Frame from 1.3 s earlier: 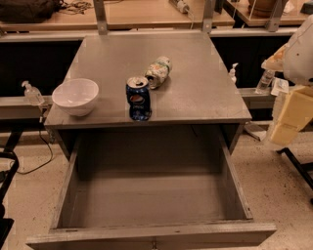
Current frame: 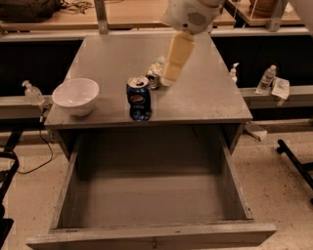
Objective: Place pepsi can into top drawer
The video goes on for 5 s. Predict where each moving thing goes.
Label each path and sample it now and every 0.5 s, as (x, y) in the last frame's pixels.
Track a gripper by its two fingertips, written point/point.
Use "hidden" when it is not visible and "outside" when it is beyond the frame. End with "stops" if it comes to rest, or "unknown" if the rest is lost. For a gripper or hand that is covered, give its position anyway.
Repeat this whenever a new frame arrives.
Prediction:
blue pepsi can: (139, 99) (139, 99) (139, 99) (137, 96) (137, 93) (137, 90) (137, 86) (137, 92) (124, 112) (116, 148) (117, 164)
robot gripper with yellow fingers: (166, 85)/(161, 20) (141, 105)/(140, 52) (132, 111)/(134, 61) (130, 105)/(132, 77) (129, 100)/(129, 78) (127, 96)/(125, 73) (125, 91)/(122, 67) (125, 98)/(121, 74) (112, 120)/(107, 94) (105, 160)/(97, 133) (108, 176)/(98, 150)

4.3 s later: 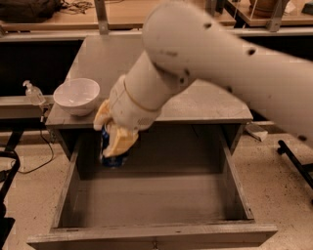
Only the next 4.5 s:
blue pepsi can: (115, 143) (117, 159) (119, 171) (122, 182) (124, 192) stops
robot gripper with yellow fingers: (104, 155)/(97, 127) (107, 171)/(98, 145) (110, 183)/(102, 157) (114, 193)/(107, 168) (118, 203)/(113, 178) (117, 203)/(113, 178) (120, 209)/(109, 172) (125, 217)/(105, 164) (129, 218)/(103, 154) (134, 216)/(107, 141)

